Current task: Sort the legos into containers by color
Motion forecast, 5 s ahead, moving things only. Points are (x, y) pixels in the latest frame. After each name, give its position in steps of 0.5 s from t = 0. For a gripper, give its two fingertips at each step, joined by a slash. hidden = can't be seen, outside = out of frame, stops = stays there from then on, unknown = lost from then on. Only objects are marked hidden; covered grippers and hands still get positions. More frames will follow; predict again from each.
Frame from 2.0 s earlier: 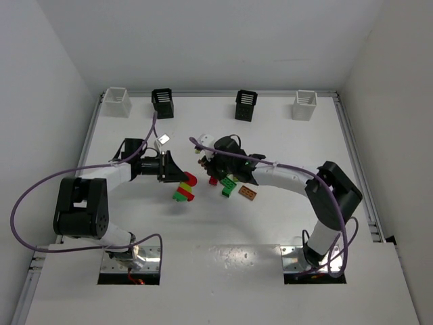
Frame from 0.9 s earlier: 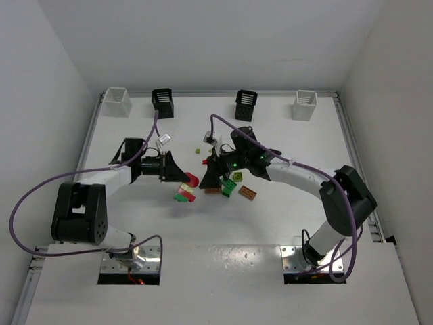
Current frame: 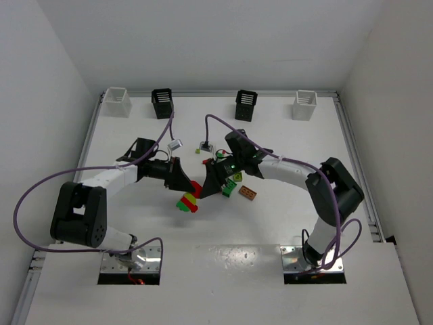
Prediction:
red rounded lego: (195, 188) (196, 180) (192, 170) (192, 168) (190, 166) (187, 168) (186, 168) (184, 165) (181, 163) (183, 166) (196, 178)
lime rectangular lego: (191, 198) (190, 188) (187, 178) (186, 175) (184, 174) (182, 175) (180, 178) (177, 194) (180, 204) (199, 196) (215, 191)
red rectangular lego: (189, 204) (189, 195) (186, 184) (185, 182) (183, 180) (180, 181) (178, 184) (175, 201) (180, 211) (198, 203) (213, 197)
green lego brick: (183, 207) (183, 197) (180, 187) (180, 185) (177, 183) (174, 185) (173, 187) (171, 206) (176, 217) (195, 208) (210, 201)
robot's left gripper: (196, 189)/(196, 191) (195, 179)/(195, 181) (191, 170)/(191, 169) (191, 167)/(191, 167) (188, 166)/(187, 165) (187, 168)/(186, 168) (186, 168)/(186, 168) (185, 166)/(184, 167) (182, 170)/(184, 170) (178, 168)/(184, 169) (196, 171)/(203, 173)
robot's right gripper: (200, 197)/(201, 194) (202, 202)/(204, 194) (194, 189)/(198, 184) (190, 183)/(195, 181) (187, 184)/(190, 183) (182, 186)/(185, 185) (181, 189)/(183, 188) (176, 202)/(177, 200) (186, 218)/(186, 213) (205, 205)/(206, 201) (221, 195)/(223, 191)

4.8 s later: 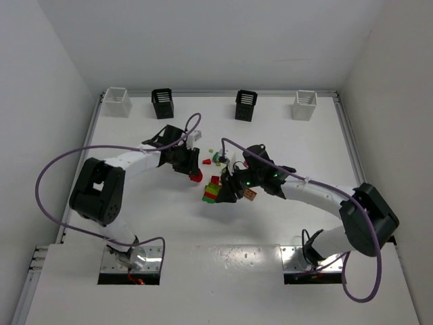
red rounded lego: (196, 175) (198, 182) (200, 187) hidden hidden (198, 186) (198, 186) (192, 188) stops
lime rectangular lego: (213, 190) (218, 194) (221, 196) (219, 196) (218, 192) (218, 183) (214, 174) (207, 193) (203, 194) stops
red rectangular lego: (211, 196) (217, 200) (220, 204) (218, 203) (216, 201) (216, 201) (218, 200) (221, 182) (218, 181) (216, 179) (219, 166)
green lego brick: (208, 200) (215, 205) (219, 208) (216, 207) (214, 206) (214, 207) (216, 206) (218, 188) (216, 186) (215, 185) (213, 189)
red square lego: (215, 180) (215, 180) (215, 180) (215, 180) (215, 180) (215, 180) (215, 180) (217, 167) stops
robot's left gripper: (193, 174)/(199, 175) (196, 178)/(209, 184) (212, 181)/(214, 191) (216, 186)/(217, 197) (216, 189)/(217, 196) (217, 188)/(217, 192) (212, 172)/(215, 175) (207, 179)/(213, 184) (211, 182)/(214, 187) (213, 184)/(214, 188) (212, 185)/(214, 188)
robot's right gripper: (216, 200)/(218, 195) (225, 198)/(228, 194) (226, 206)/(227, 201) (224, 205)/(224, 201) (221, 203)/(221, 198) (221, 202)/(221, 198) (224, 206)/(224, 202) (225, 188)/(227, 187) (222, 187)/(224, 186) (221, 185)/(221, 184) (222, 181)/(222, 181)

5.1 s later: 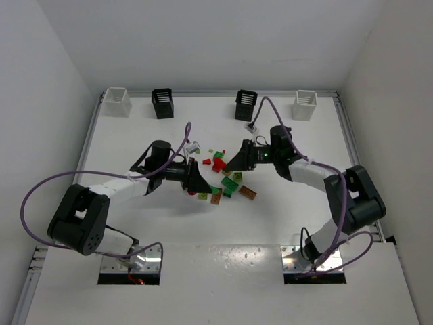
red rectangular lego: (220, 163) (231, 112) (244, 91) hidden (246, 112) (246, 112) (246, 112) hidden (246, 112) stops
green lego brick: (213, 190) (206, 181) (204, 172) (203, 167) (197, 141) hidden hidden (164, 108) stops
robot's left gripper: (210, 189)/(212, 191) (201, 181)/(206, 184) (201, 169)/(206, 172) (199, 163)/(204, 166) (192, 143)/(198, 145) (160, 86)/(168, 86) (156, 93)/(163, 93) (154, 89)/(169, 90) (128, 89)/(152, 86) (110, 121)/(135, 114) (106, 124)/(131, 116)
robot's right gripper: (224, 169)/(225, 169) (230, 115)/(235, 114) (247, 93)/(253, 93) (247, 94)/(253, 94) (240, 94)/(256, 92) (238, 99)/(254, 95) (241, 127)/(255, 122) (237, 142)/(245, 136) (208, 179)/(218, 165) (183, 186)/(199, 174) (189, 186)/(203, 179)

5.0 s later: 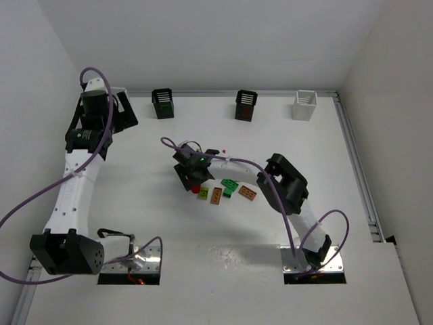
red rounded lego: (194, 186) (197, 182) hidden hidden hidden (247, 103) stops
robot's left gripper: (106, 124)/(131, 116) (112, 129)/(138, 125) (135, 134)/(157, 133) (144, 145)/(164, 145) (151, 147)/(171, 149) (172, 151)/(191, 159) (206, 175)/(219, 187) (225, 180)/(229, 196) (224, 189)/(225, 201) (230, 190)/(230, 194) (224, 180)/(225, 184)
robot's right gripper: (189, 186)/(203, 179) (193, 183)/(201, 179) (214, 104)/(223, 101) (243, 84)/(252, 83) (243, 83)/(252, 82) (240, 87)/(254, 85) (274, 88)/(291, 88) (275, 104)/(290, 104) stops

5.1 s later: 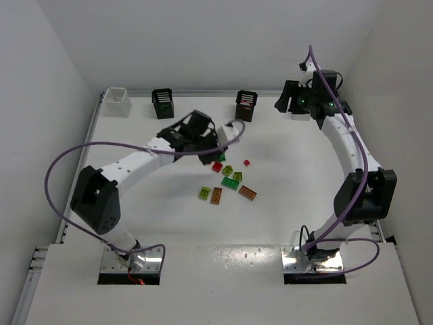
robot's left gripper: (217, 156)/(219, 160) (157, 84)/(161, 85) (157, 93)/(161, 95) (151, 92)/(165, 95) (134, 91)/(152, 93) (138, 101)/(156, 104) (139, 103)/(157, 105) (141, 103)/(158, 105) (156, 123)/(172, 126) (164, 127)/(180, 131) (169, 132)/(185, 137)
robot's right gripper: (276, 104)/(289, 105) (269, 110)/(279, 111) (266, 115)/(275, 115) (245, 129)/(254, 126) (242, 156)/(251, 151) (245, 164)/(254, 159) (245, 166)/(252, 162) (246, 159)/(246, 159) (240, 77)/(241, 76) (246, 96)/(248, 95) (241, 97)/(251, 93)

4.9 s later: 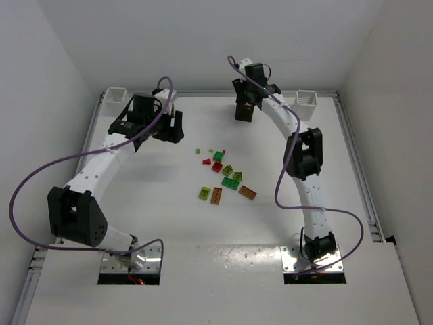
green square lego: (219, 156) (219, 156) (219, 156) (219, 156) (219, 156) hidden hidden (163, 99) stops
robot's left gripper: (168, 131)/(184, 136) (200, 153)/(212, 163) (212, 147)/(226, 154) (214, 154)/(226, 161) (218, 155)/(223, 158) (176, 94)/(184, 96) (157, 92)/(164, 92) (151, 88)/(168, 89) (139, 93)/(162, 92) (131, 105)/(155, 105) (130, 110)/(154, 111)
robot's right gripper: (241, 97)/(251, 93) (249, 100)/(260, 95) (267, 112)/(278, 109) (266, 114)/(277, 110) (267, 113)/(278, 110) (263, 113)/(274, 111) (260, 117)/(271, 114) (255, 126)/(264, 122) (241, 173)/(249, 165) (221, 165)/(230, 154) (213, 169)/(222, 157)

